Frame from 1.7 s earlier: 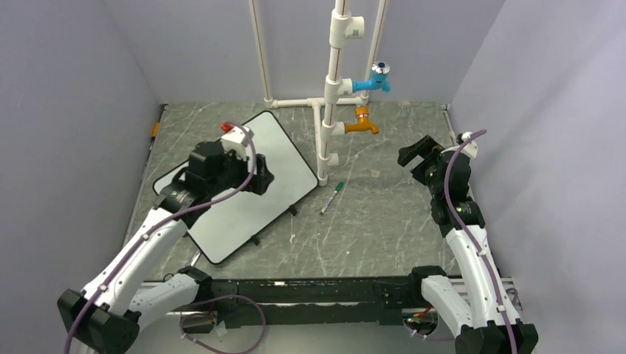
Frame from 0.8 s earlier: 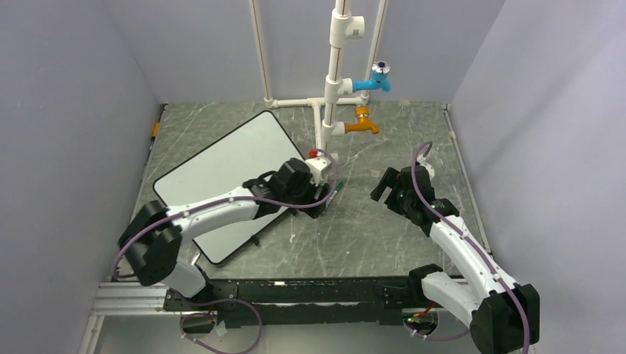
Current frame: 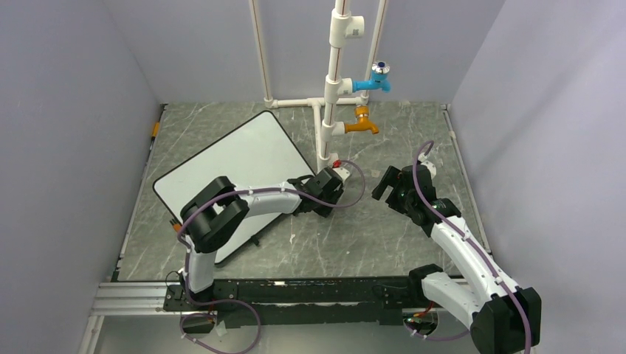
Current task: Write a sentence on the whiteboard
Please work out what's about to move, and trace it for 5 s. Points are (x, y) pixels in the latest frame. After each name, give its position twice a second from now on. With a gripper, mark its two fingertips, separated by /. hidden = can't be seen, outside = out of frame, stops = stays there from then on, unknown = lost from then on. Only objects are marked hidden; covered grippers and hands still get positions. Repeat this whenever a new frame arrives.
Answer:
white marker pen: hidden hidden (342, 184) (339, 172) (339, 165) (338, 164) (333, 163) (320, 177) (310, 190) stops
green marker cap: hidden hidden (350, 170) (348, 154) (347, 145) (346, 144) (336, 143) (316, 159) (301, 172) hidden hidden
robot's left gripper: (322, 204)/(329, 209) (326, 210)/(326, 211) (335, 196)/(335, 197) (331, 185)/(332, 185) (335, 179)/(335, 179) (335, 180)/(335, 180) (311, 177)/(332, 192) (273, 143)/(299, 153) (276, 161)/(296, 167) (288, 178)/(297, 180) (296, 179)/(300, 180)
robot's right gripper: (375, 191)/(400, 204) (369, 190)/(392, 201) (357, 188)/(371, 189) (349, 176)/(357, 174) (334, 175)/(339, 172) (331, 166)/(333, 165) (327, 164)/(328, 163) (311, 185)/(311, 184) (302, 195)/(303, 194) stops

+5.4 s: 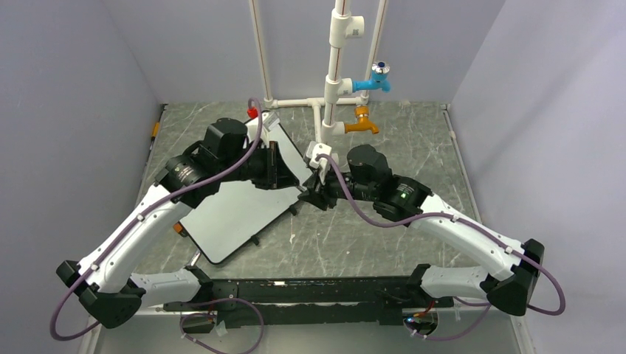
white marker pen: (304, 190) (287, 170) (276, 156) (271, 148) (274, 145) (279, 142) stops
robot's left gripper: (296, 180)/(297, 180) (270, 159)/(272, 159) (252, 145)/(253, 146) (255, 140)/(256, 142) (258, 136)/(259, 137) (264, 134)/(265, 135) (265, 132)/(266, 133) (265, 132)/(266, 133) (266, 132)/(267, 133) (266, 135)/(267, 136) (265, 139)/(266, 140)
robot's right gripper: (299, 196)/(303, 185) (293, 184)/(311, 161) (288, 156)/(296, 145) (284, 144)/(279, 136) (285, 145)/(280, 139) (284, 142)/(280, 138) (282, 141)/(279, 138) (279, 141)/(276, 138) stops

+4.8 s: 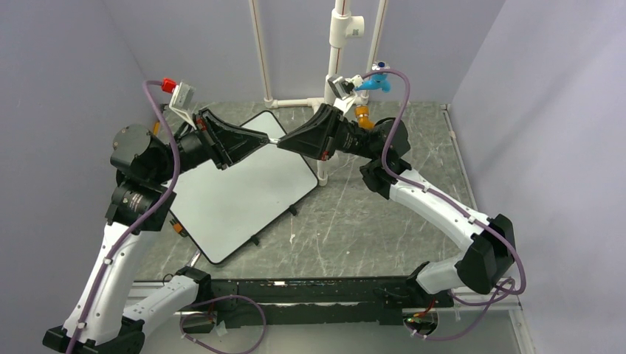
white marker pen: (281, 142) (281, 147) (280, 146) (280, 145) (282, 146) (302, 151) (330, 146) (357, 128) (361, 130) stops
robot's left gripper: (265, 136)/(266, 137) (266, 140)/(267, 141) (267, 140)/(267, 141) (266, 139)/(267, 140) (267, 139)/(267, 140) (272, 134)/(273, 134) (266, 124)/(267, 125) (319, 190)/(320, 190) (353, 218)/(354, 219) (360, 210)/(363, 213) (352, 210)/(361, 217)
robot's right gripper: (278, 142)/(277, 141) (278, 147)/(277, 146) (278, 147)/(277, 145) (278, 146)/(277, 144) (279, 146)/(278, 144) (304, 151)/(304, 150) (331, 147)/(331, 145) (358, 127)/(360, 125) (362, 130)/(363, 129) stops

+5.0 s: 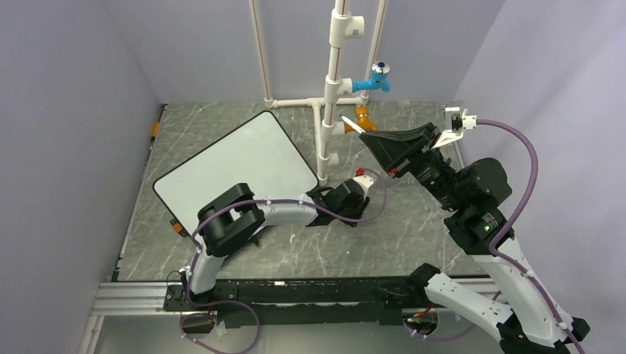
white marker pen: (363, 132) (362, 135) (357, 146) (345, 157) (339, 161) (334, 166) (328, 169) (321, 169) (318, 171) (314, 172) (305, 181)
robot's left gripper: (352, 211)/(361, 217) (333, 192)/(348, 204) (266, 187)/(291, 204) (220, 163)/(250, 173) (200, 154)/(224, 150) (202, 132)/(219, 128) (206, 142)/(218, 138) (215, 148)/(223, 145) (222, 149)/(225, 148) (233, 147)/(234, 147) (238, 147)/(238, 147)
robot's right gripper: (363, 132)/(365, 130) (364, 132)/(365, 131) (357, 146)/(359, 144) (345, 158)/(346, 156) (336, 164)/(337, 162) (330, 168)/(331, 166) (328, 170)/(330, 168) (323, 171)/(324, 169) (320, 171)/(321, 169) (319, 172)/(320, 170) (305, 179)/(306, 177)

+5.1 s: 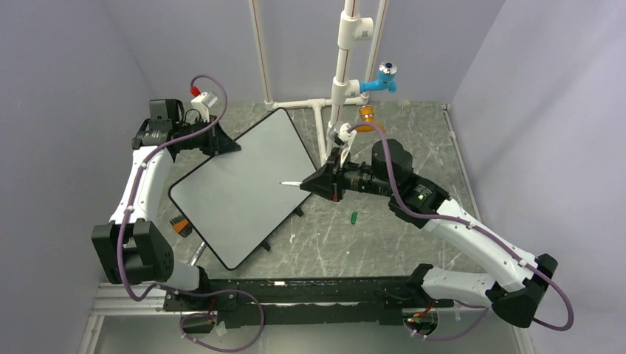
white marker pen: (301, 184) (291, 198) (282, 211) (266, 222) (238, 216) (216, 205) (209, 206) (209, 207) (212, 201) (217, 194) (221, 188)
robot's right gripper: (301, 185)/(302, 182) (288, 198)/(289, 196) (281, 212)/(282, 209) (267, 227)/(268, 224) (236, 214)/(237, 211) (215, 205)/(217, 203) (209, 209)/(210, 206) (210, 207)/(211, 205) (213, 200)/(215, 198) (217, 194)/(219, 191) (222, 190)/(223, 187)

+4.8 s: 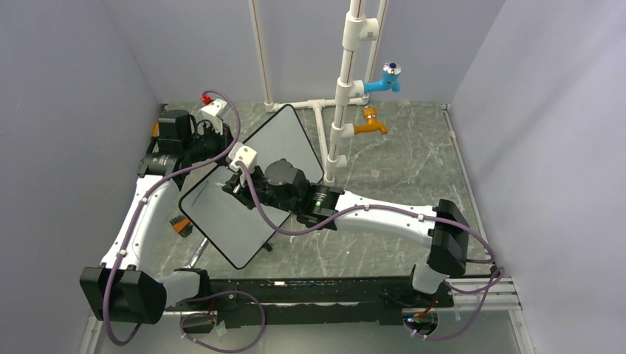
white marker pen: (223, 186) (218, 192) (213, 199) (211, 206) (219, 213) (231, 219) (226, 217) (221, 218) (221, 214) (223, 207) (224, 200)
robot's right gripper: (223, 187)/(225, 185) (217, 202)/(218, 199) (213, 206)/(215, 204) (210, 205)/(211, 202) (220, 214)/(221, 211) (233, 220)/(234, 217) (224, 216)/(225, 213) (219, 218)/(220, 215) (221, 212)/(222, 210) (223, 207)/(224, 204) (227, 193)/(229, 191)

